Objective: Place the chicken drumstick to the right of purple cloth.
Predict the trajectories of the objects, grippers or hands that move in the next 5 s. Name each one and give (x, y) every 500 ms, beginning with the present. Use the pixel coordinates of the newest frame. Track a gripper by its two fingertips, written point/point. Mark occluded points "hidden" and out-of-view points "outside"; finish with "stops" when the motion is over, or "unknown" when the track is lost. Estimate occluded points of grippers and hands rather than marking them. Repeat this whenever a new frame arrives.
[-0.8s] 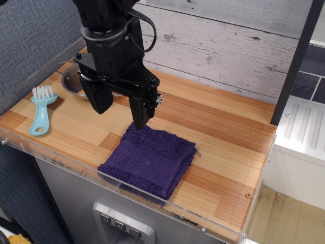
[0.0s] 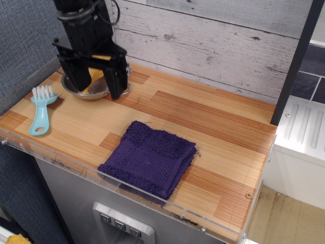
yellow toy chicken drumstick: (97, 70) (97, 70) (97, 70) (96, 71) (95, 56) (94, 37) (126, 35) (197, 65) (228, 117) (234, 150) (227, 162)
black robot gripper: (82, 90)/(116, 98) (76, 76)/(107, 84) (72, 72)/(100, 79) (73, 86)/(98, 91) (73, 78)/(95, 83) (73, 65)/(91, 70) (103, 67)/(121, 72) (169, 98)/(190, 104) (198, 151)/(221, 159) (206, 180)/(229, 188) (197, 184)/(228, 194)

